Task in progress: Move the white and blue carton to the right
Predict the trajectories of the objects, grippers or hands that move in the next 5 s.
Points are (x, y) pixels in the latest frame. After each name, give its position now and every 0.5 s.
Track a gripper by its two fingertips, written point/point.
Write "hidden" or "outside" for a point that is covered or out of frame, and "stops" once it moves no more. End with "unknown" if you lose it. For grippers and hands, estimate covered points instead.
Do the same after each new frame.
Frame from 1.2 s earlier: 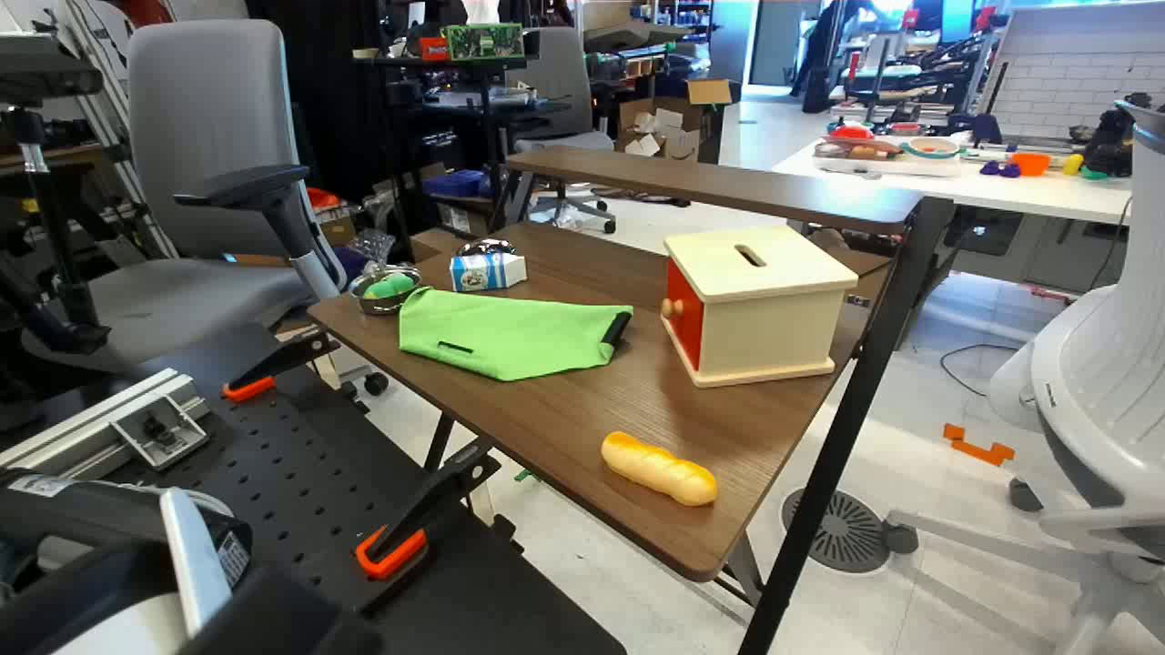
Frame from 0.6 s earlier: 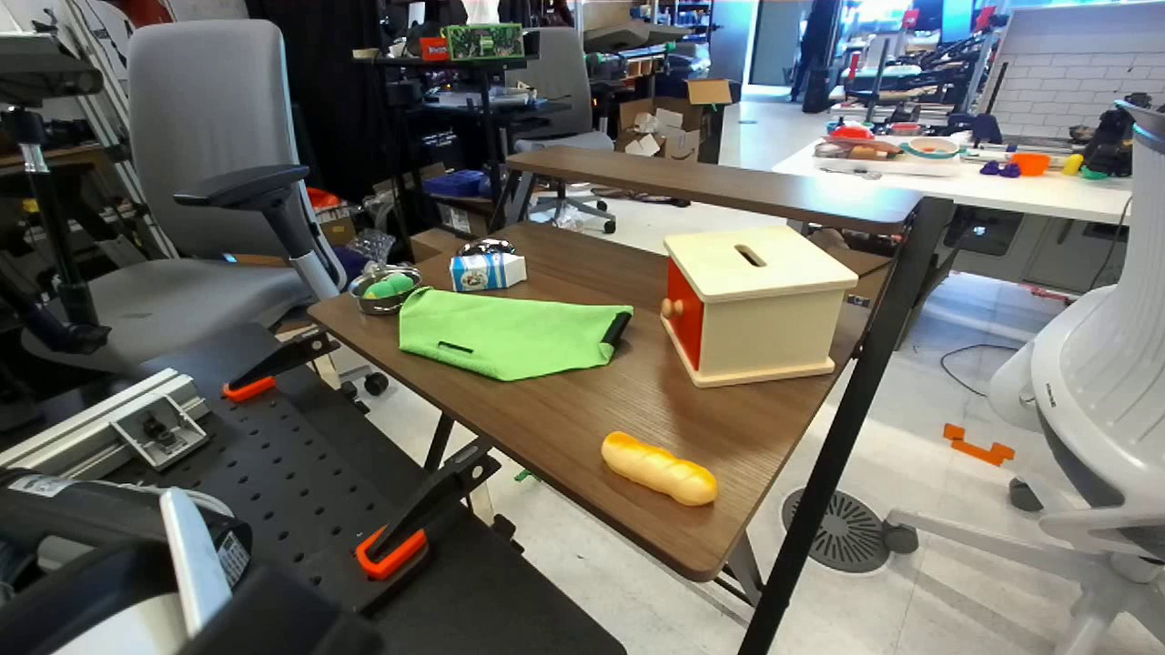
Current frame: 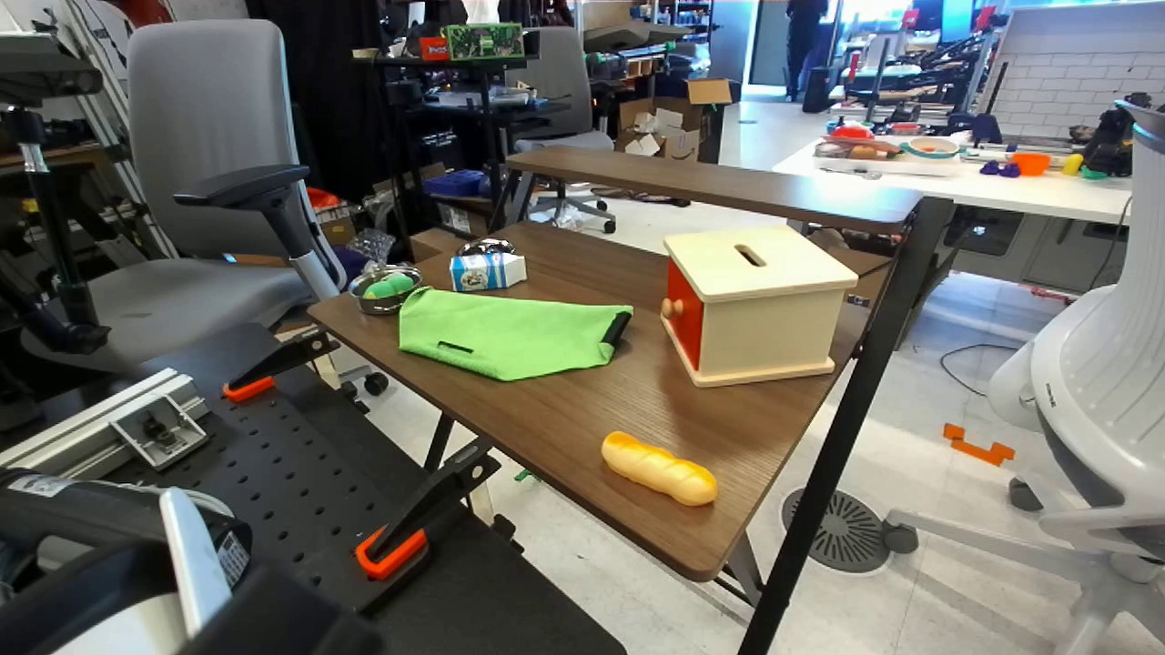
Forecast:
white and blue carton: (488, 271) (488, 271) (488, 271) (488, 271) (488, 271) (488, 271) (488, 271) (488, 273) (498, 272) (515, 229) (534, 225)
gripper: outside outside (362, 65)/(352, 53) (406, 149)/(408, 137) (411, 185)/(418, 172) (437, 235)/(445, 221) (460, 266)/(470, 248) (478, 283)/(487, 267) (496, 285)/(501, 276) (519, 239)/(525, 230) (533, 212)/(538, 201)

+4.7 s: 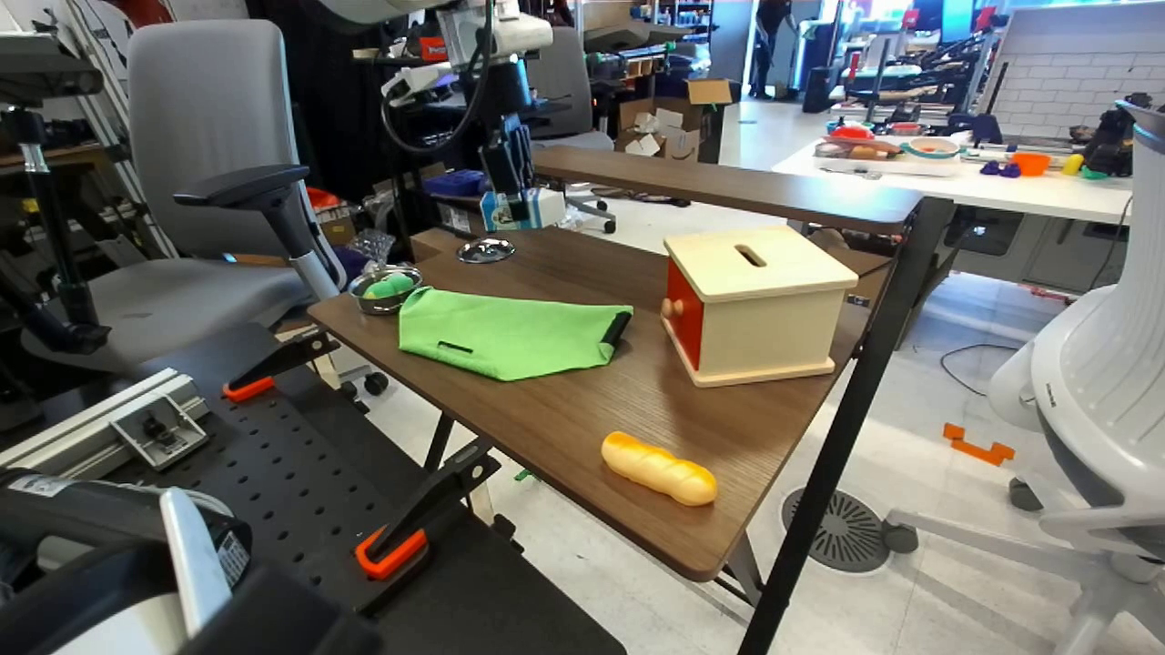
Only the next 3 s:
white and blue carton: (521, 209) (541, 232) (556, 295) (574, 370) (582, 396) stops
gripper: (522, 220)/(528, 210) (540, 227)/(546, 215) (556, 310)/(562, 294) (573, 395)/(581, 375) (584, 417)/(592, 397) (593, 404)/(609, 365) (615, 325)/(627, 286)

